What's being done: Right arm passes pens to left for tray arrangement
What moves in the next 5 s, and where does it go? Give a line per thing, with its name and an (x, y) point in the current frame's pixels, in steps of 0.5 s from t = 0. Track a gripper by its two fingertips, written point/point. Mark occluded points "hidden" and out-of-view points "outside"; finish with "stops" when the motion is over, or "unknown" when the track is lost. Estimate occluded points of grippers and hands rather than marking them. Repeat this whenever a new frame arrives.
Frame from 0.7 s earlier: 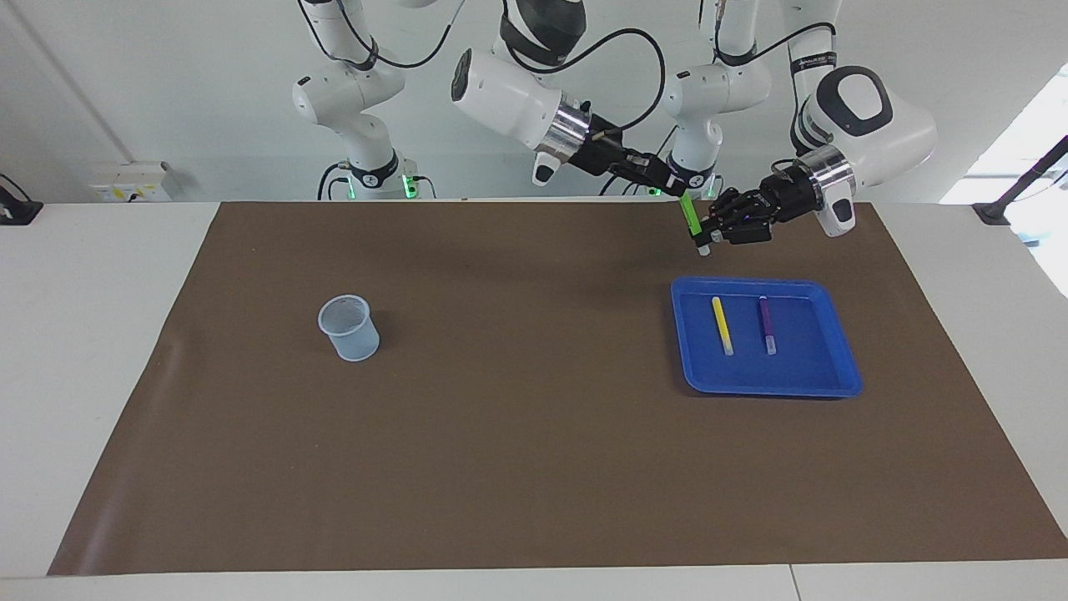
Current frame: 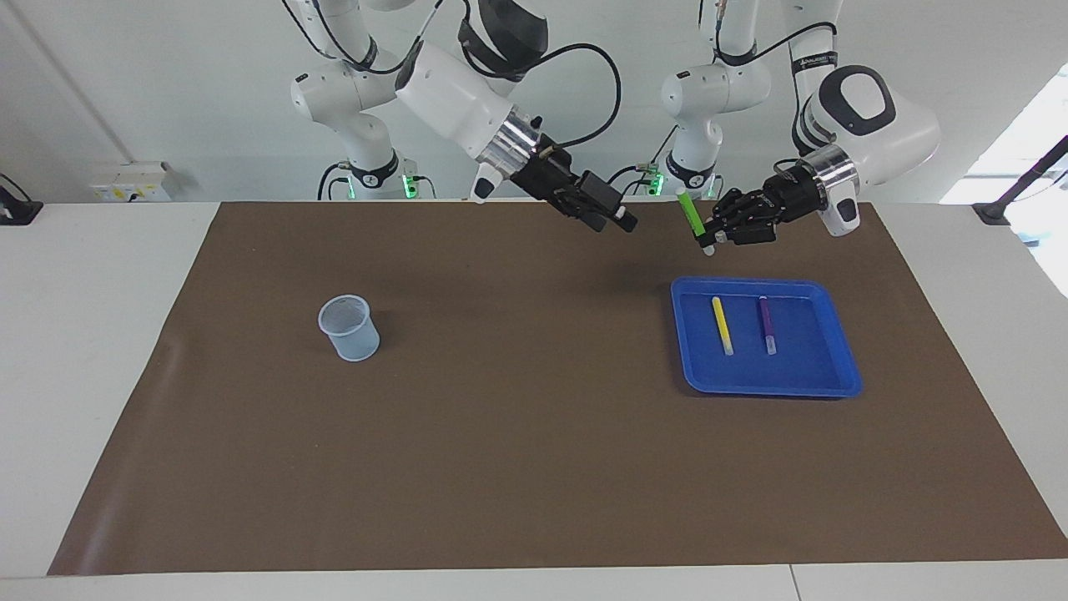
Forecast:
green pen: (694, 222) (702, 234) (725, 253) (753, 260) (809, 310) (809, 324) (804, 336) stops
robot's left gripper: (702, 243)/(697, 237) (711, 255)/(709, 249) (731, 274)/(733, 270) (793, 288)/(801, 286) (814, 329)/(823, 328) (808, 350)/(817, 348) (805, 354)/(814, 354) (795, 354)/(823, 351) (790, 353)/(834, 348) (806, 316)/(854, 310) (819, 221)/(869, 212)
robot's right gripper: (607, 226)/(635, 226) (534, 270)/(565, 271) (425, 305)/(465, 312) (327, 293)/(379, 295) (288, 251)/(345, 255) (266, 253)/(325, 254) (269, 239)/(329, 239) stops

